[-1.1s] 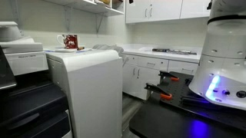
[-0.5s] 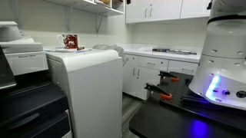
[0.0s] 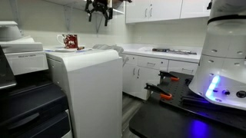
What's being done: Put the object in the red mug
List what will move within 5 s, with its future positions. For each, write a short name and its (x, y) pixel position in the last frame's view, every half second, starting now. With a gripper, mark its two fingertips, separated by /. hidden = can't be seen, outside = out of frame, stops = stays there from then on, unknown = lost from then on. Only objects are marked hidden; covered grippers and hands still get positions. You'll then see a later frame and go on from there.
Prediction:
orange and black marker: (81, 48) (81, 48) (81, 48) (81, 48) (81, 48) (81, 48) (81, 48) (81, 47) (81, 39) (80, 28) (78, 23)
gripper: (105, 26)/(90, 22) (94, 37)/(80, 33) (91, 41)/(80, 38) (89, 44)/(77, 42) (89, 42)/(76, 41) (89, 45)/(76, 44) (89, 48)/(80, 48) (85, 48)/(83, 48) (82, 37)/(80, 37) (82, 28)/(80, 27) (80, 18)/(78, 17)

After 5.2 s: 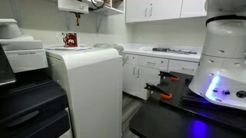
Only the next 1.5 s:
orange and black marker: (78, 20) (74, 23) (71, 26) (69, 28)
gripper: (79, 17)/(77, 16) (73, 22)/(71, 22) (69, 25)/(65, 24) (71, 17)/(59, 13)

